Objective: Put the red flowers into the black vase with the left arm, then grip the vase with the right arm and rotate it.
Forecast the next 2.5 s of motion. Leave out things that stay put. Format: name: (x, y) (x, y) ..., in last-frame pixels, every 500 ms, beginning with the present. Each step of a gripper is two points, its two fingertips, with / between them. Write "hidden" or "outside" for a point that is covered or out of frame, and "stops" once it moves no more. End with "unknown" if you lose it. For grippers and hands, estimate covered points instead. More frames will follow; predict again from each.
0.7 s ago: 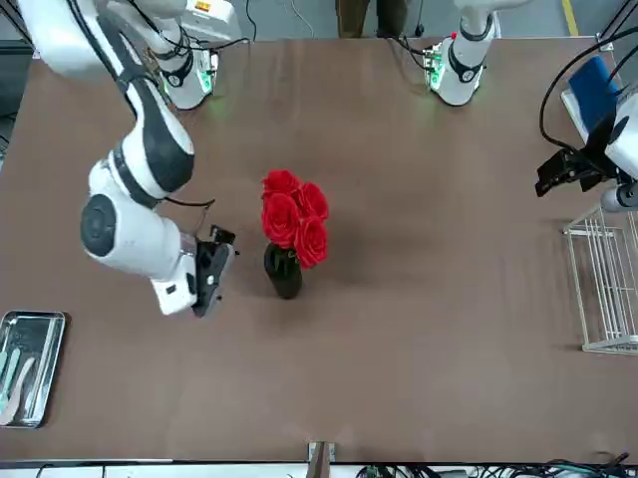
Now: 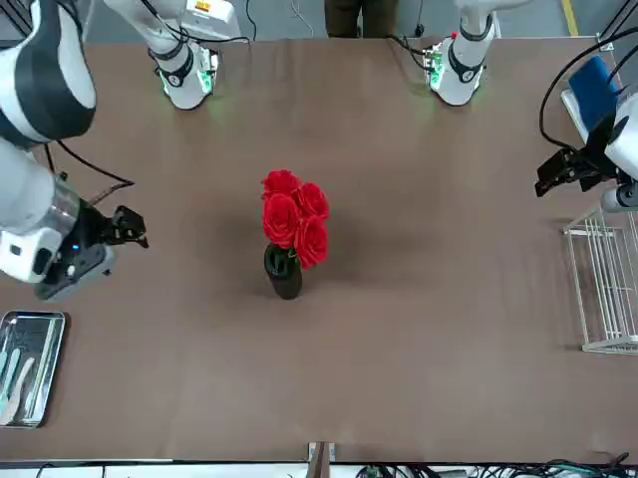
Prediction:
left gripper: (52, 299)/(106, 273) (15, 247)/(36, 236) outside outside outside outside

